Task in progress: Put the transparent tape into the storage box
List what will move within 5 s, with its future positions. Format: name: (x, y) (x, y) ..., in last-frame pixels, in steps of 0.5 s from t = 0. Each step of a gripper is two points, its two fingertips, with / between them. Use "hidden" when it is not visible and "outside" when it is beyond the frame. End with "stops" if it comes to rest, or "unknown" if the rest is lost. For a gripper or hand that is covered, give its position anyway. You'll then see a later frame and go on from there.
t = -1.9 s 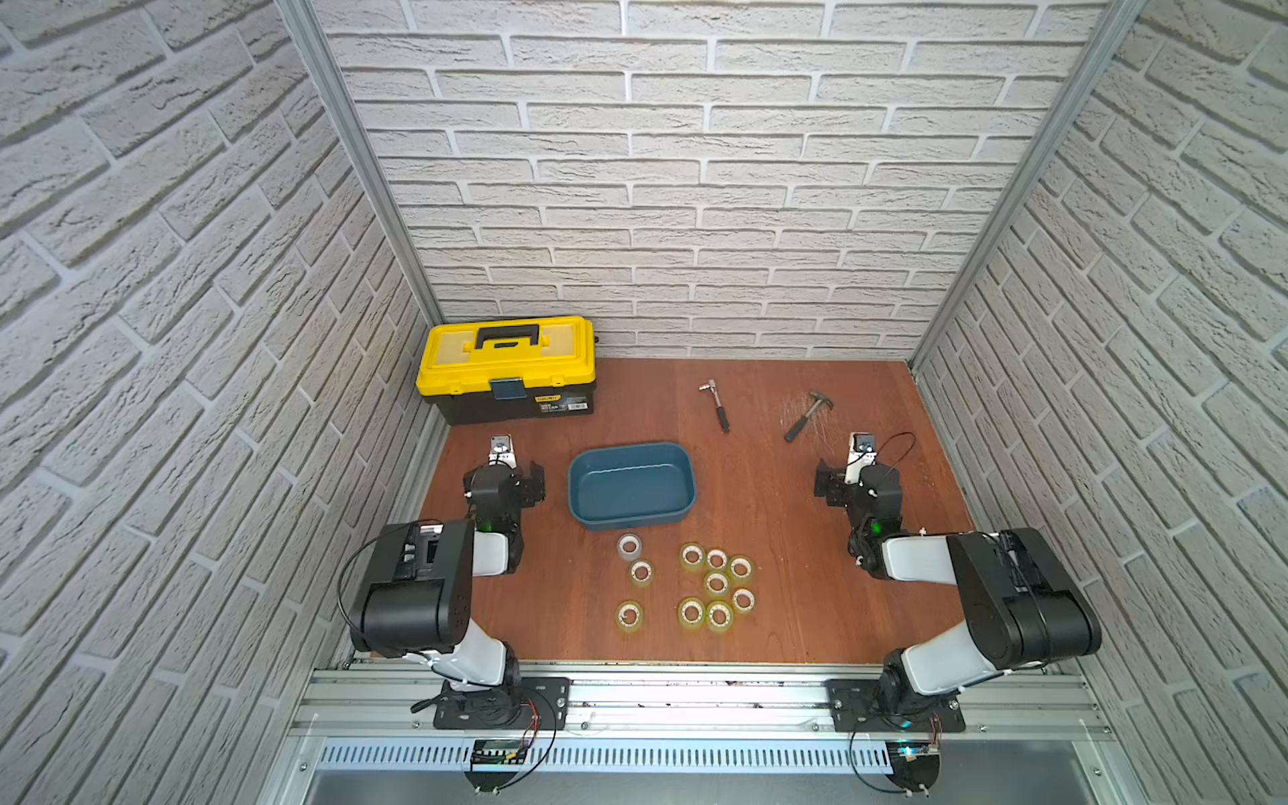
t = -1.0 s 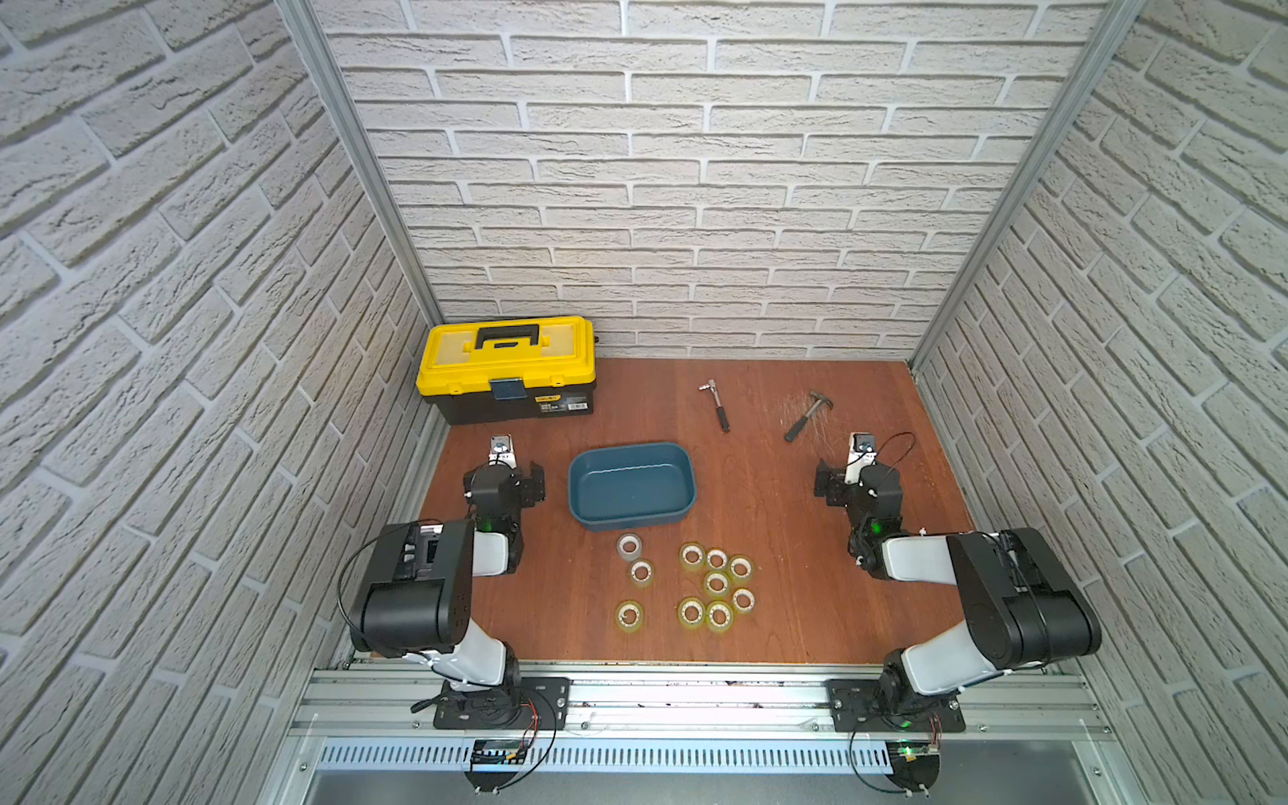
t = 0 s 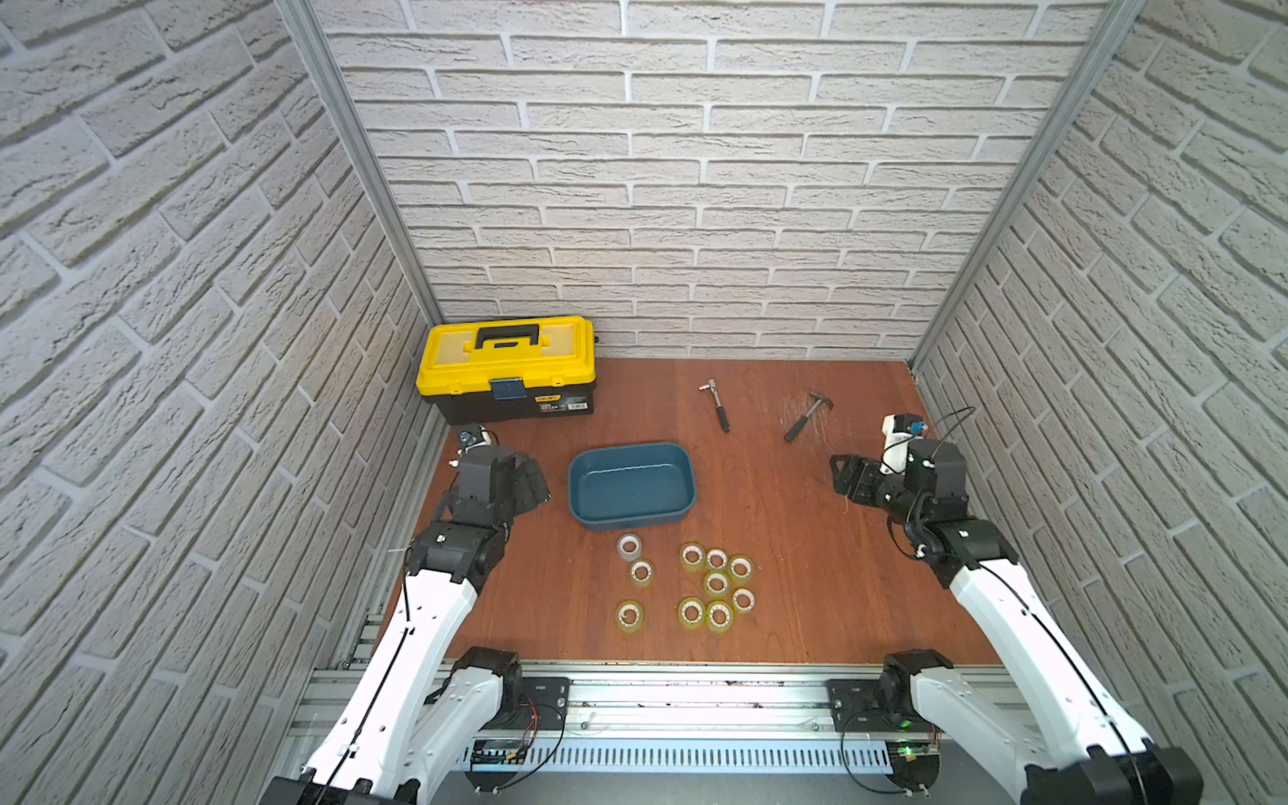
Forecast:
transparent tape roll: (741, 570) (741, 570) (741, 570) (741, 570) (741, 570) (741, 570) (745, 565) (742, 532) (721, 503) (678, 487) (644, 475)
left gripper: (537, 465)/(547, 497) (568, 491)/(571, 529) (575, 491)/(575, 530) (572, 491)/(572, 531) (573, 491)/(573, 531) (573, 491)/(573, 531) (574, 491)/(574, 531) (577, 466)/(577, 504) (574, 446)/(574, 483) (560, 445)/(562, 482) (550, 445)/(552, 481)
right gripper: (831, 457)/(835, 489) (816, 535)/(832, 564) (784, 564)/(801, 588) (761, 558)/(768, 581) (750, 559)/(757, 581) (739, 561)/(745, 580) (741, 558)/(748, 576) (743, 525)/(750, 548) (725, 494)/(733, 520) (680, 477)/(688, 500) (643, 464)/(651, 485)

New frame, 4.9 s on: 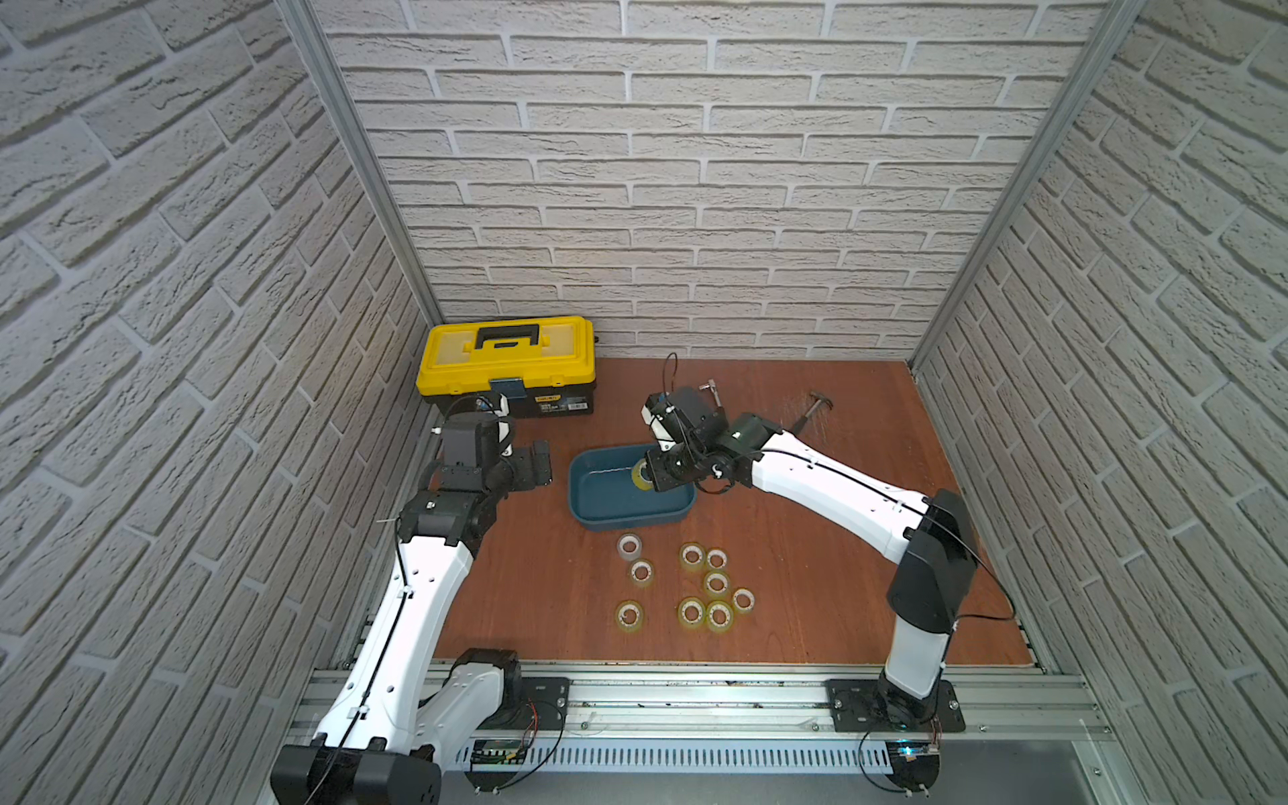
left gripper: (549, 445)/(551, 481) (553, 445)/(555, 481) (558, 446)/(559, 483) (564, 448)/(564, 486) (561, 464)/(561, 503) (557, 476)/(558, 517) (556, 479)/(557, 519) (557, 480)/(558, 520) stops
right gripper: (644, 463)/(652, 485) (639, 466)/(647, 485) (644, 465)/(652, 482) (649, 462)/(658, 480) (657, 445)/(667, 469) (660, 459)/(672, 487) (712, 514)/(727, 541) (739, 555)/(754, 582) (749, 583)/(763, 610) stops

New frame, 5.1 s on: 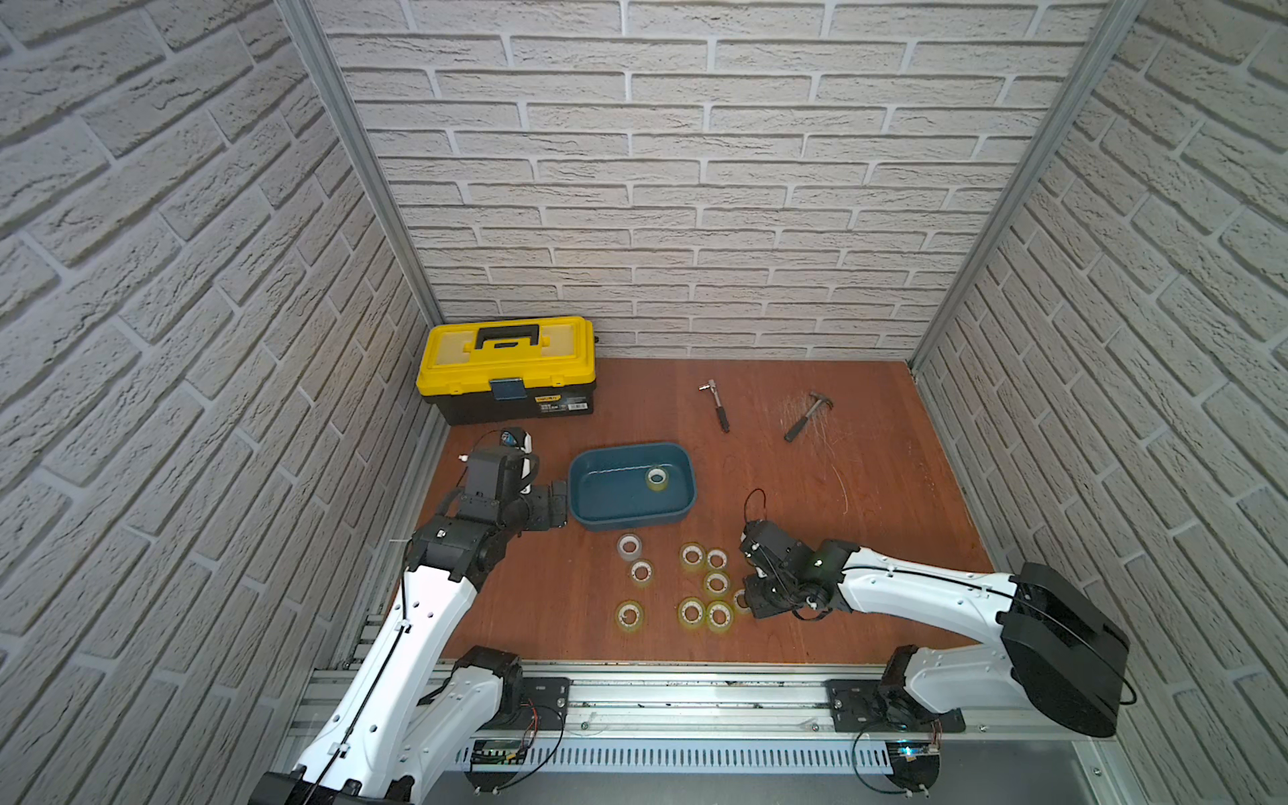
transparent tape roll: (743, 600) (746, 598) (747, 583) (707, 531) (661, 507) (656, 505) hidden (660, 513) stops
right gripper: (745, 592)/(755, 614) (743, 590)/(753, 610) (746, 577)/(755, 599) (707, 525)/(717, 549) (656, 497)/(668, 521) (646, 495)/(658, 515) (650, 501)/(662, 521) (650, 491)/(666, 517) (707, 531)/(731, 558) (743, 579)/(769, 609) (737, 586)/(760, 613)

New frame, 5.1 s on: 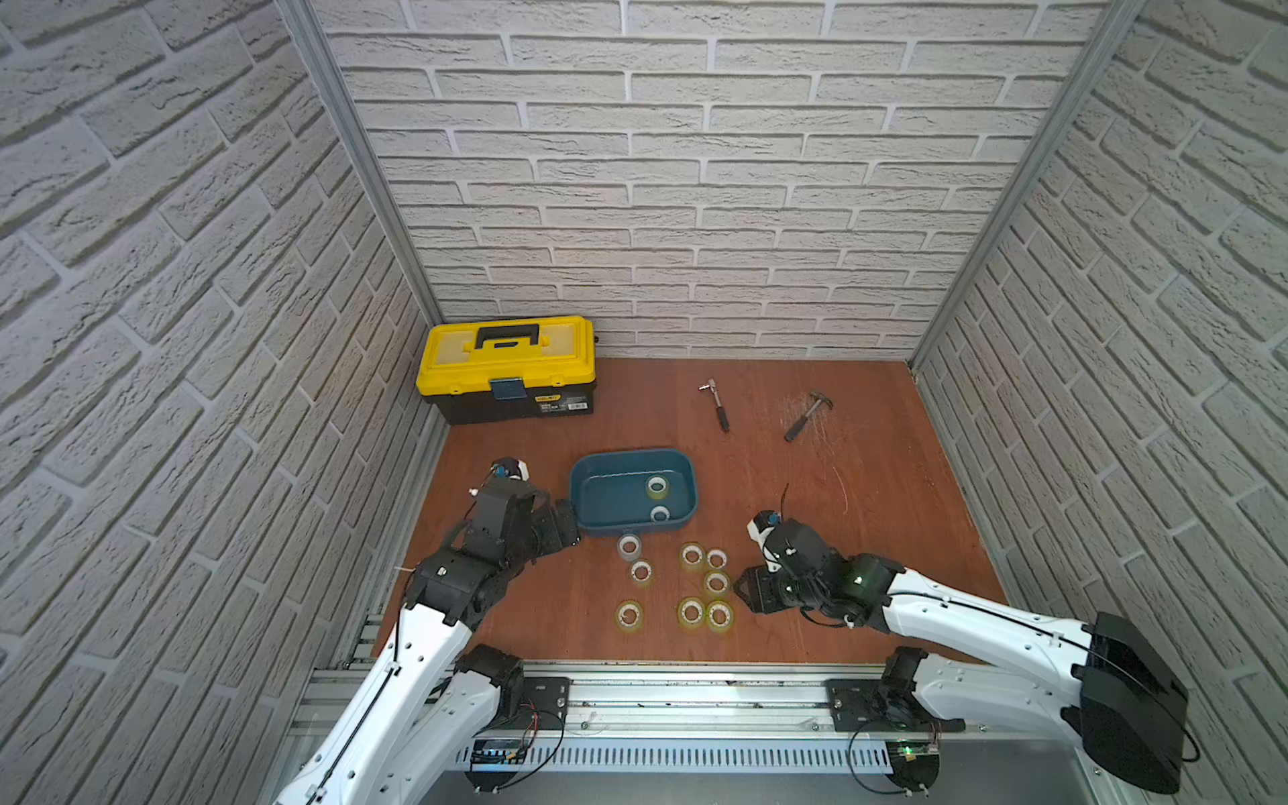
blue storage box: (632, 491) (633, 490) (636, 489) (654, 477) (666, 469) stops
transparent tape roll: (658, 487) (659, 487) (660, 487) (678, 477) (690, 471) (690, 471) (690, 471) hidden hidden hidden hidden
transparent tape roll: (660, 513) (660, 513) (660, 513) (677, 502) (688, 495) stops
transparent tape roll: (717, 559) (717, 559) (717, 559) (717, 559) (717, 559) (717, 559) (717, 561) (703, 541) (684, 511) (664, 481) hidden
left gripper: (567, 503)/(578, 539) (577, 518)/(589, 549) (609, 499)/(618, 531) (625, 476)/(634, 508) (594, 436)/(602, 470) (576, 443)/(579, 480) stops
right gripper: (735, 586)/(757, 612) (713, 561)/(731, 586) (717, 556)/(736, 582) (732, 563)/(751, 590) (734, 569)/(752, 596) (719, 560)/(732, 584) (712, 555)/(723, 578) (698, 534)/(709, 557) (679, 503)/(690, 525) (660, 471)/(670, 493) (632, 479)/(642, 497)

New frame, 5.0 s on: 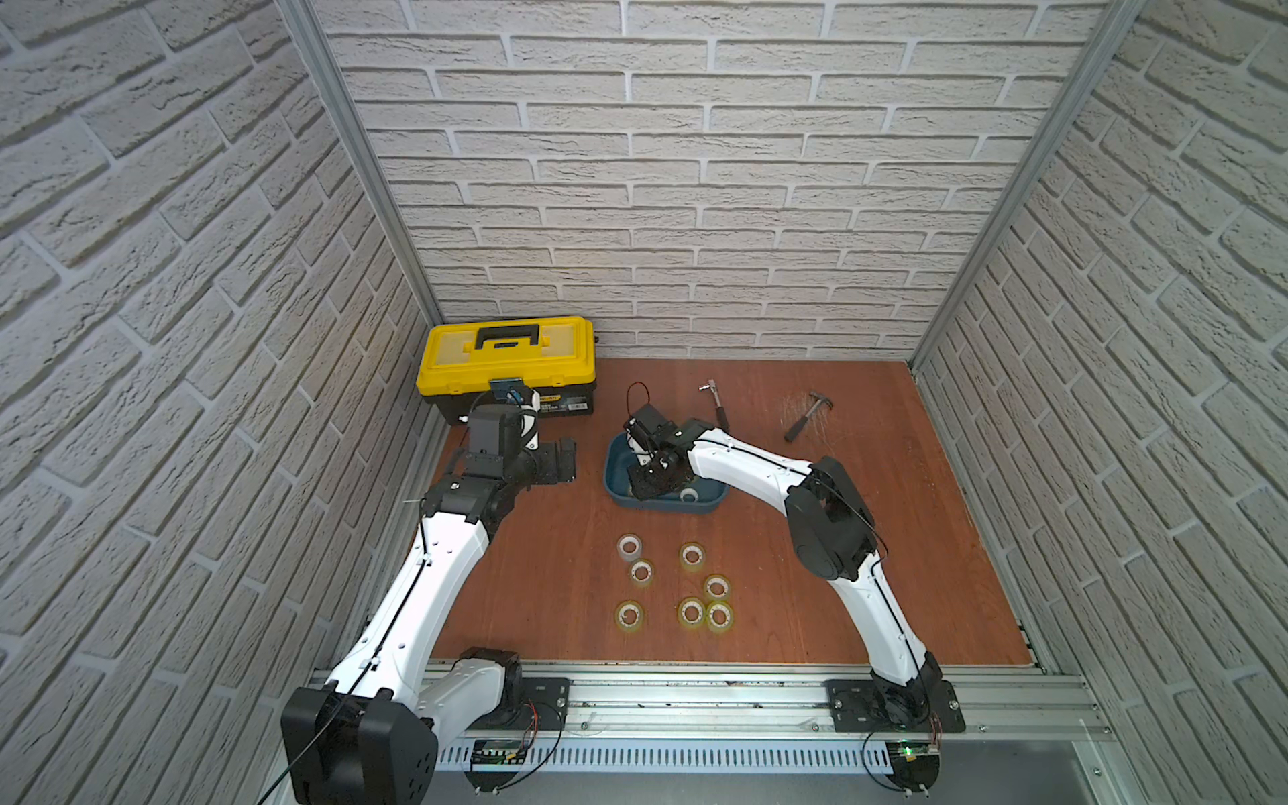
transparent tape roll: (717, 588) (717, 588) (717, 588) (717, 588) (717, 588) (717, 588) (719, 587) (723, 575) (697, 532) (639, 498) (626, 483)
right gripper: (632, 479)/(642, 497) (634, 497)/(644, 515) (668, 475)/(682, 501) (725, 549)/(743, 574) (731, 576)/(747, 600) (715, 580)/(729, 604) (713, 581)/(725, 604) (721, 568)/(732, 594) (698, 526)/(708, 552) (636, 488)/(646, 511) (621, 473)/(634, 491)

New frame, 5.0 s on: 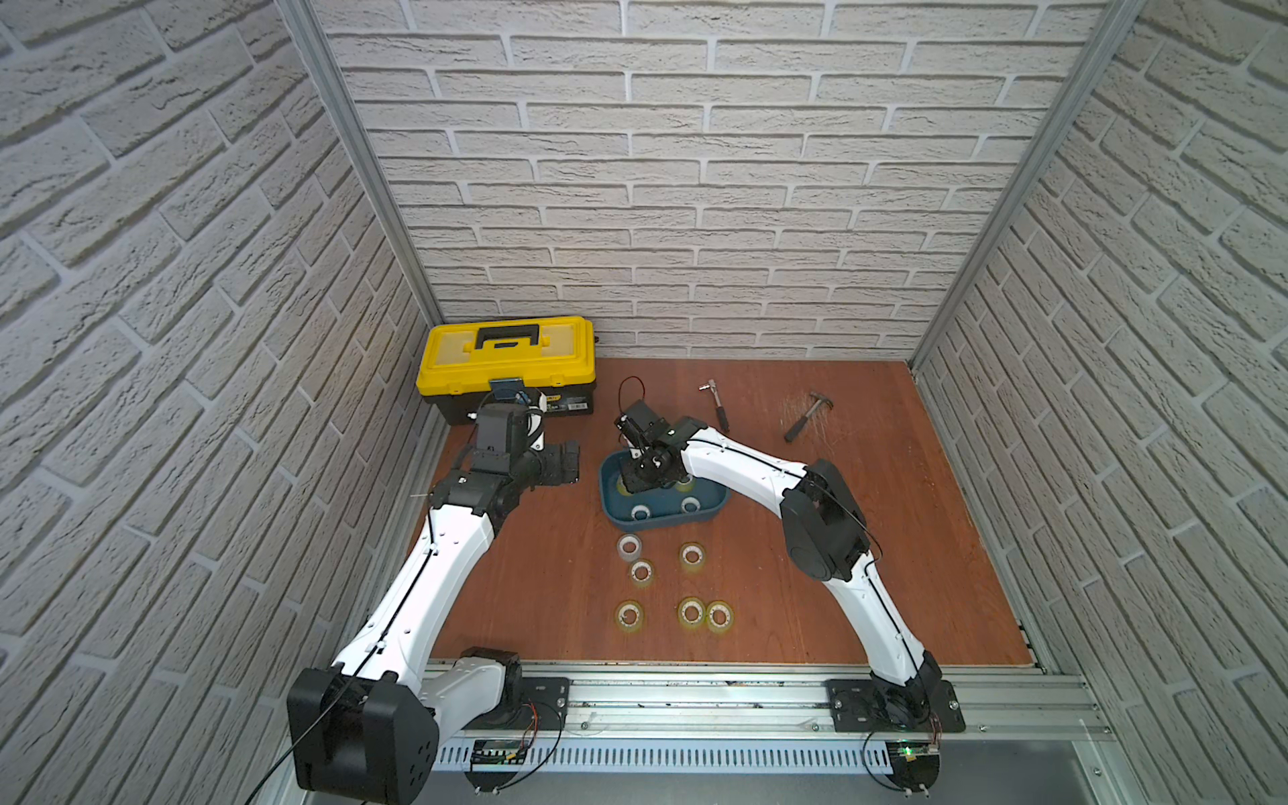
right gripper: (622, 473)/(634, 491) (616, 471)/(628, 489) (636, 459)/(646, 485) (698, 515)/(714, 541) (712, 541)/(728, 568) (698, 552)/(708, 576) (693, 553)/(703, 579) (707, 557)/(723, 584) (728, 588)/(753, 616) (728, 599)/(751, 626) (723, 603)/(742, 630)

